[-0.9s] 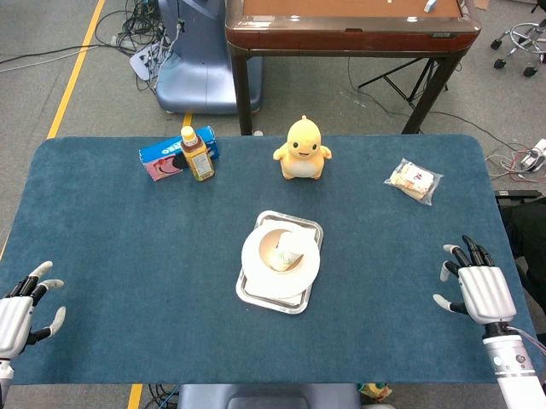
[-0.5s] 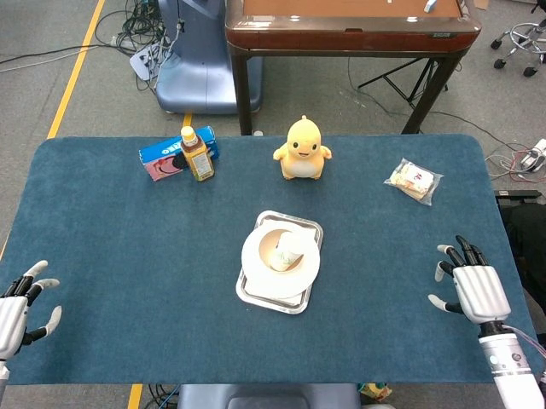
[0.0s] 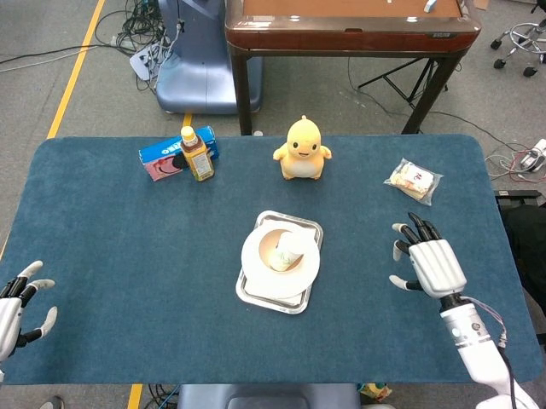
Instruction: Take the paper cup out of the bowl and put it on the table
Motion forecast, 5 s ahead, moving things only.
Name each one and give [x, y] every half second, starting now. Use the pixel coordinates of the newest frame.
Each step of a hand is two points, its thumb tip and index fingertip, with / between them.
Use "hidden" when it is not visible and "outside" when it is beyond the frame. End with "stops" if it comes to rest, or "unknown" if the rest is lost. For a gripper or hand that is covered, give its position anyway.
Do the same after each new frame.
white paper cup: [287, 251] [287, 251] [287, 251] [287, 251] [287, 251] [287, 251] [289, 243] [291, 237] [302, 229] [336, 228] [352, 251]
right robot hand: [391, 278]/[397, 259] [344, 259]/[348, 240] [317, 260]/[320, 241] [304, 259]/[309, 241] [295, 263]/[299, 246] [293, 261]/[298, 248] [293, 256]/[298, 251] [291, 253]/[297, 251] [300, 247]/[306, 245] [334, 243]/[340, 241] [349, 262]/[355, 259]

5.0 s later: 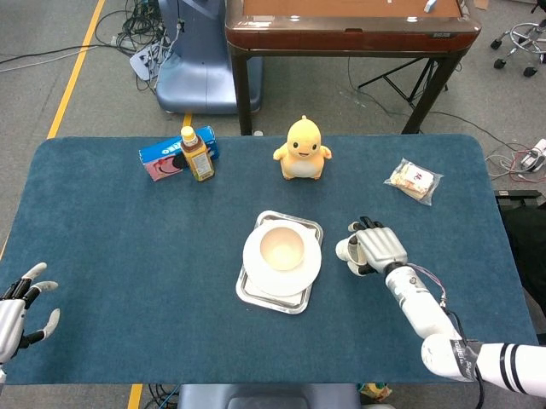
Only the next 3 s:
white paper cup: [352, 251] [354, 264] [355, 271] stops
right robot hand: [349, 262]/[355, 259] [351, 273]/[354, 269] [349, 286]/[350, 272] [355, 279]/[356, 259] [390, 284]/[395, 264] [423, 295]/[433, 278] [434, 294]/[446, 278]

